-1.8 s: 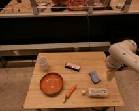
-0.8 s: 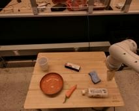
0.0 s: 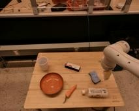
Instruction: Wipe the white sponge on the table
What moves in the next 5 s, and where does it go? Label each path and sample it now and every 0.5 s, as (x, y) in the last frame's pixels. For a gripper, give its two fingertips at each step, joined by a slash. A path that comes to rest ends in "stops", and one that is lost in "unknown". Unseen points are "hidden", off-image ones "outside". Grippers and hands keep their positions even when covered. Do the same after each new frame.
robot's right gripper: (104, 80)/(99, 65) (103, 80)/(96, 66) (103, 81)/(94, 67) (102, 81)/(92, 68) (102, 81)/(91, 69) (102, 81)/(90, 70) (102, 81)/(89, 71) (102, 80)/(89, 72) (103, 79)/(89, 72) (102, 78)/(88, 73) (102, 77)/(88, 73)

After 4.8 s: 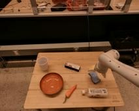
robot's right gripper: (102, 78)/(88, 73) (102, 77)/(88, 73) (102, 77)/(88, 74) (102, 77)/(88, 75) (102, 77)/(88, 76) (102, 78)/(89, 78) (103, 79)/(90, 79) (103, 79)/(90, 79) stops

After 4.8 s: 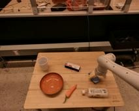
robot's right gripper: (103, 79)/(90, 80) (103, 80)/(90, 80) (103, 80)/(90, 80) (103, 80)/(90, 80) (103, 80)/(90, 81) (103, 80)/(90, 81) (104, 81)/(90, 81) (104, 81)/(91, 81) stops

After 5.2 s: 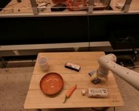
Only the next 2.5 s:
robot's right gripper: (105, 82)/(91, 82) (105, 82)/(91, 82) (105, 82)/(91, 82) (105, 82)/(91, 82) (105, 82)/(91, 82) (102, 82)/(92, 82)

